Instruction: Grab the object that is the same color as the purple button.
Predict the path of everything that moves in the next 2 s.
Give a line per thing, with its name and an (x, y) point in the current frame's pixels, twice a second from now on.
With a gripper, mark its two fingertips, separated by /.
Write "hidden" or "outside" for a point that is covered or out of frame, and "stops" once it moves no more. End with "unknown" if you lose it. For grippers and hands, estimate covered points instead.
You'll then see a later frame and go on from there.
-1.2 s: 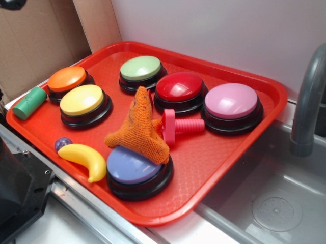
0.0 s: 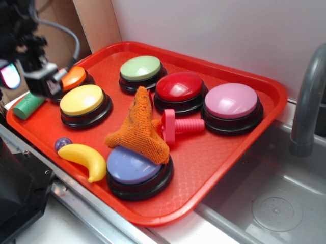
robot's right gripper: (17, 89)/(51, 96) (36, 123)/(73, 127) (47, 141)/(83, 144) (54, 145)/(79, 147) (52, 141)/(73, 143)

